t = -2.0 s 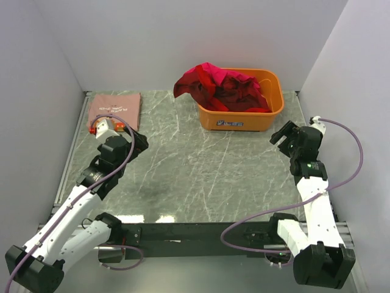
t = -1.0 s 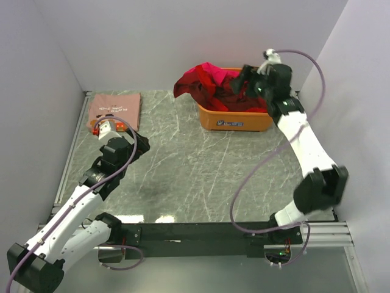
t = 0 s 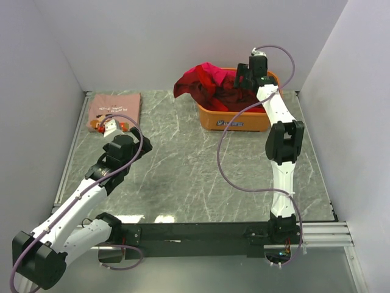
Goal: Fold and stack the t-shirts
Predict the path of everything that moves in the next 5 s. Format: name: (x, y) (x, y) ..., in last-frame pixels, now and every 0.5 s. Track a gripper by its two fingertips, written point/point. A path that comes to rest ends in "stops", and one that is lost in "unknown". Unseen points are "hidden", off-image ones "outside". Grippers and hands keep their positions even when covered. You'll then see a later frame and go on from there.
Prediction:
dark red t-shirt: (221, 92) (221, 92) (230, 83) (243, 77) (264, 75) (294, 74) (230, 105) (195, 157) (199, 169) stops
robot's left gripper: (130, 150)/(148, 140) (130, 151)/(148, 141) (130, 150)/(148, 140) (130, 149)/(148, 138) (130, 149)/(148, 138) (132, 149)/(149, 139) (131, 151)/(148, 140) (128, 162)/(144, 148) (136, 179)/(152, 167) (154, 178)/(154, 177) (152, 162)/(152, 162)
robot's right gripper: (237, 84)/(252, 86) (239, 91)/(239, 91) (252, 67)/(252, 67) (274, 35)/(274, 35) (308, 14)/(308, 14) (325, 1)/(325, 1) (244, 27)/(244, 27) (241, 129)/(250, 131) (234, 146)/(248, 149) (227, 164)/(240, 166) (216, 180)/(228, 180)

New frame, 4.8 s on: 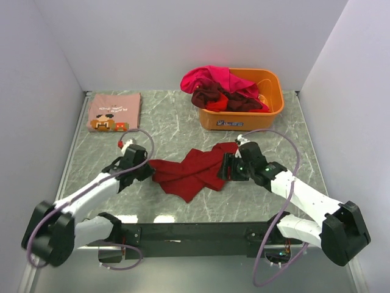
dark red t-shirt: (199, 169) (195, 168) (186, 158) (188, 134) (179, 139) (175, 144) (191, 122) (195, 153) (200, 173) (202, 172) (203, 170)
robot's left gripper: (154, 170)/(154, 170) (147, 159)/(147, 159) (136, 129)/(136, 129) (103, 87)/(103, 87) (101, 86)/(101, 86) (122, 116)/(122, 116) (90, 53)/(90, 53) (109, 178)/(115, 163) (122, 168)/(134, 150) (160, 174)/(178, 166) (169, 163)/(186, 156)
robot's right gripper: (217, 175)/(230, 175) (219, 186)/(219, 186) (234, 139)/(234, 139) (256, 87)/(256, 87) (229, 123)/(229, 123) (226, 150)/(226, 150) (252, 72)/(252, 72) (229, 189)/(233, 188) (229, 175)/(243, 177) (227, 177)/(240, 180) (234, 164)/(245, 170)

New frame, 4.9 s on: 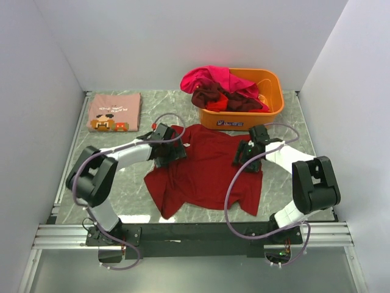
dark red t-shirt: (203, 170) (207, 167) (211, 165) (209, 165) (206, 168) (204, 170) stops
robot's left gripper: (168, 165)/(185, 158) (164, 157)/(182, 151) (153, 176)/(172, 171) (146, 183)/(164, 181) (123, 192)/(143, 184) (133, 190)/(149, 182) (141, 182)/(151, 178) (143, 179)/(148, 177) (145, 178)/(145, 178) (139, 171)/(139, 171) (142, 166)/(142, 166)
robot's right gripper: (233, 165)/(244, 170) (243, 158)/(254, 164) (249, 159)/(262, 165) (252, 160)/(265, 166) (254, 161)/(267, 168) (253, 162)/(266, 168) (253, 162)/(266, 168) (253, 162)/(266, 168) (253, 163)/(266, 169) (243, 179)/(256, 185) (241, 212)/(253, 220)

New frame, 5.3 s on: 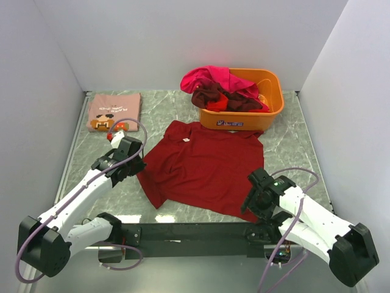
dark red t-shirt: (204, 170) (204, 169) (199, 155) (184, 132) (163, 138) (160, 179) (187, 198) (184, 192) (184, 194) (183, 198) (182, 201)
robot's left gripper: (141, 165)/(141, 165) (139, 164)/(139, 164) (134, 154)/(134, 154) (96, 93)/(96, 93) outside (22, 55)/(22, 55) (123, 110)/(123, 110) (134, 112)/(134, 112) (126, 127)/(126, 127) (118, 160)/(118, 160) (117, 175)/(117, 175)
robot's right gripper: (242, 215)/(255, 223) (248, 214)/(248, 214) (251, 175)/(251, 175) (277, 114)/(277, 114) (310, 114)/(310, 114) (293, 110)/(293, 110) (249, 141)/(249, 141) (247, 133)/(247, 133) (247, 137)/(247, 137) (250, 140)/(250, 140) (251, 144)/(251, 144)

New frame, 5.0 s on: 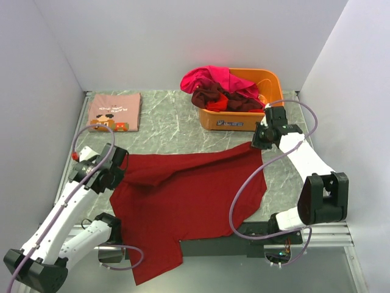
dark red t-shirt: (182, 201) (182, 201) (182, 201) (182, 200) (183, 190) (185, 182) stops
robot's left gripper: (118, 178)/(118, 178) (112, 198)/(125, 182) (124, 179)/(139, 163) (131, 173)/(146, 160) (135, 157)/(150, 146) (137, 150)/(152, 139) (133, 146)/(148, 134) (126, 169)/(141, 155) (123, 173)/(139, 159) (126, 180)/(143, 166) (140, 209)/(159, 199)
robot's right gripper: (251, 146)/(251, 146) (251, 168)/(264, 173) (243, 157)/(258, 163) (238, 158)/(252, 163) (241, 151)/(255, 156) (243, 144)/(257, 149) (235, 152)/(250, 155) (226, 195)/(242, 197) (238, 203)/(254, 210) (232, 187)/(250, 190) (241, 198)/(259, 200)

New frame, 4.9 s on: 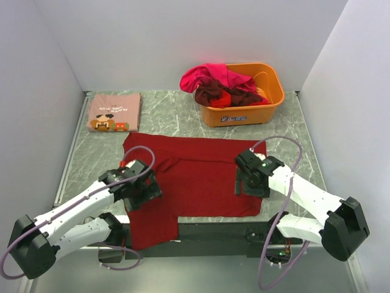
dark red t-shirt: (187, 183) (187, 183) (187, 183) (187, 183) (190, 184) (190, 184) (191, 179) stops
robot's left gripper: (141, 207)/(160, 196) (147, 192)/(166, 182) (144, 176)/(162, 166) (135, 169)/(152, 157) (134, 169)/(150, 157) (138, 165)/(153, 154) (141, 158)/(156, 146) (141, 156)/(156, 144) (141, 188)/(159, 176) (142, 229)/(158, 220) (145, 231)/(155, 228)
robot's right gripper: (240, 195)/(258, 197) (253, 202)/(272, 205) (240, 186)/(260, 195) (234, 194)/(252, 202) (252, 185)/(270, 196) (237, 161)/(253, 169) (239, 151)/(252, 157) (238, 148)/(252, 154) (240, 148)/(255, 155) stops

